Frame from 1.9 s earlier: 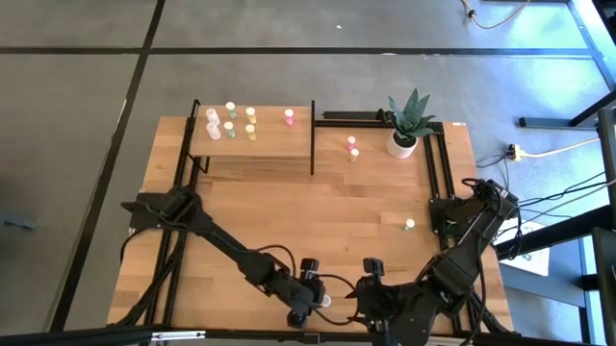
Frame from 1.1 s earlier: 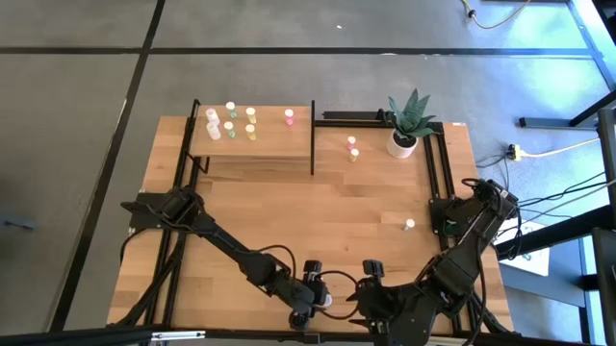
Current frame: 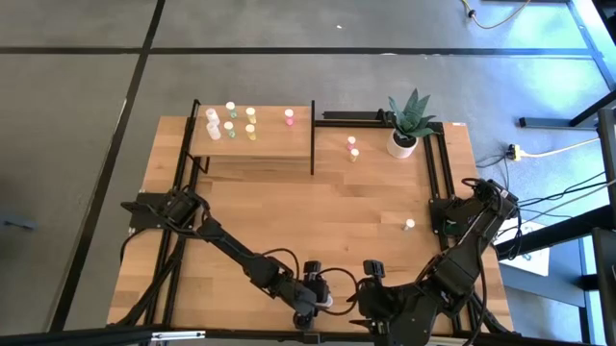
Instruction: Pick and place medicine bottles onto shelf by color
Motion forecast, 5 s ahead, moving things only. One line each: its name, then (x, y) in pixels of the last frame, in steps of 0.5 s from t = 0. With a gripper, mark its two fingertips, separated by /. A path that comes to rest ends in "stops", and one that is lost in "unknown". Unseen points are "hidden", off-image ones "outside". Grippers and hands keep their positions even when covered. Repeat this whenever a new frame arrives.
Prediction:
white medicine bottle: (325, 299) (325, 299) (324, 299) (323, 300) (317, 293) (301, 267) (268, 226) (238, 192) (228, 176) (218, 161) (212, 155)
robot's left gripper: (329, 293)/(327, 306) (330, 293)/(329, 306) (330, 295)/(328, 308) (329, 297)/(328, 305) (321, 291)/(320, 300) (309, 267)/(310, 277) (273, 217)/(278, 224) (239, 183)/(246, 187) (234, 167)/(242, 169) (215, 157)/(223, 157) (206, 152)/(214, 152)
robot's right gripper: (350, 321)/(348, 302) (350, 321)/(348, 301) (350, 321)/(348, 301) (350, 320)/(348, 301) (351, 320)/(349, 300) (357, 329)/(353, 308) (358, 327)/(353, 306) (357, 325)/(352, 304) (345, 299)/(345, 279) (343, 288)/(344, 268) (330, 244)/(338, 226)

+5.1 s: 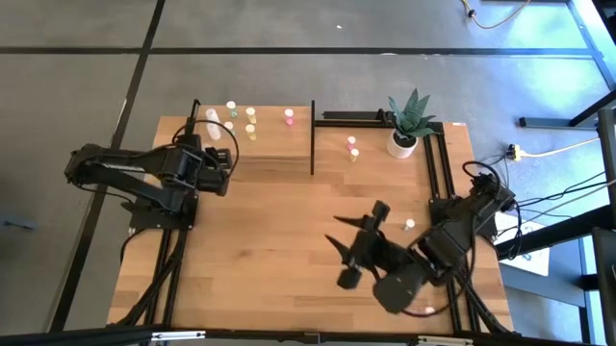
robot's right gripper: (327, 235)/(335, 218) (319, 208)/(328, 192) (317, 197)/(326, 182) (317, 194)/(326, 179) (316, 186)/(326, 172) (316, 186)/(326, 171) (315, 192)/(323, 176) stops

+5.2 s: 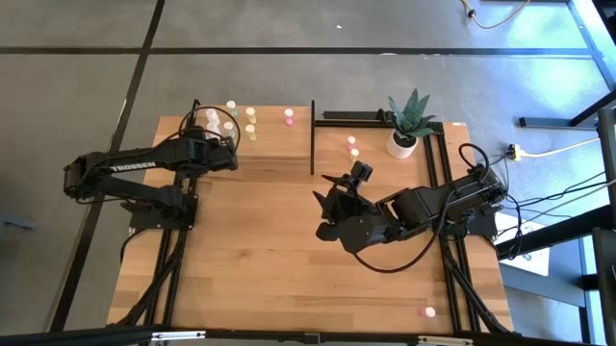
robot's left gripper: (205, 143)/(212, 142) (205, 142)/(212, 141) (202, 142)/(214, 139) (201, 140)/(214, 139) (222, 149)/(233, 157) (244, 189)/(249, 202) (246, 207)/(252, 221) (247, 205)/(252, 218) (247, 198)/(255, 211) (249, 192)/(257, 203) (250, 194)/(258, 205)
robot's right gripper: (314, 191)/(323, 175) (314, 191)/(323, 175) (314, 191)/(323, 176) (314, 191)/(323, 176) (314, 191)/(322, 176) (314, 191)/(322, 176) (311, 209)/(316, 192) (360, 222)/(364, 207) (386, 215)/(393, 203) (402, 220)/(412, 212) (404, 225)/(415, 219)

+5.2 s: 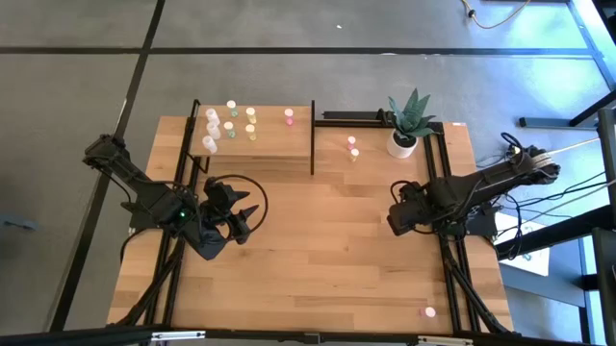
robot's right gripper: (406, 222)/(418, 216) (406, 225)/(418, 221) (405, 225)/(417, 220) (404, 226)/(416, 221) (404, 226)/(415, 221) (403, 226)/(414, 220) (405, 225)/(412, 222) (398, 226)/(405, 222) (370, 227)/(374, 221) (328, 230)/(329, 222) (322, 225)/(322, 217)

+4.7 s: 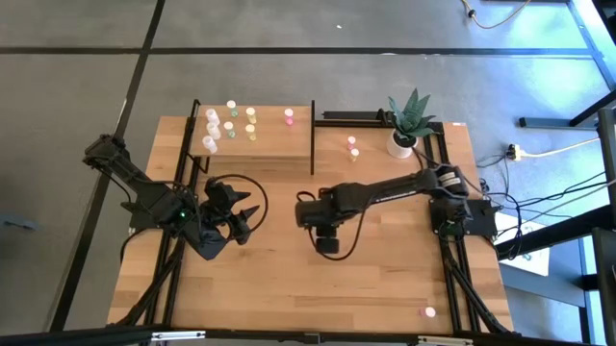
robot's left gripper: (251, 195)/(259, 206) (251, 195)/(259, 206) (251, 195)/(259, 206) (251, 195)/(259, 206) (251, 195)/(259, 206) (251, 194)/(259, 206) (251, 194)/(259, 206) (251, 194)/(259, 206) (255, 199)/(262, 211) (272, 210)/(279, 222) (291, 220)/(296, 233)
robot's right gripper: (321, 230)/(321, 222) (322, 223)/(322, 215) (323, 224)/(323, 216) (323, 226)/(323, 218) (322, 228)/(322, 219) (321, 225)/(321, 217) (321, 225)/(322, 216) (318, 225)/(319, 215) (318, 221)/(319, 210) (333, 208)/(335, 195) (359, 206)/(360, 192)

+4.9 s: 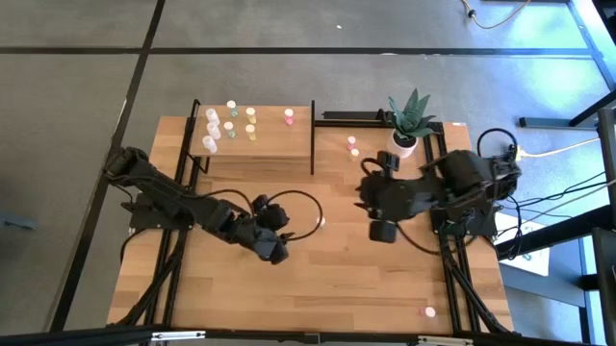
green medicine bottle with white cap: (321, 222) (321, 222) (321, 222) (321, 224) (319, 231) (317, 242) stops
robot's left gripper: (289, 219)/(294, 232) (305, 225)/(307, 238) (317, 215)/(317, 228) (323, 216)/(324, 229) (323, 217)/(323, 230) (324, 216)/(324, 229) (316, 228)/(323, 236) (301, 232)/(310, 238) (303, 232)/(313, 237) (306, 231)/(317, 236) (309, 229)/(324, 236)

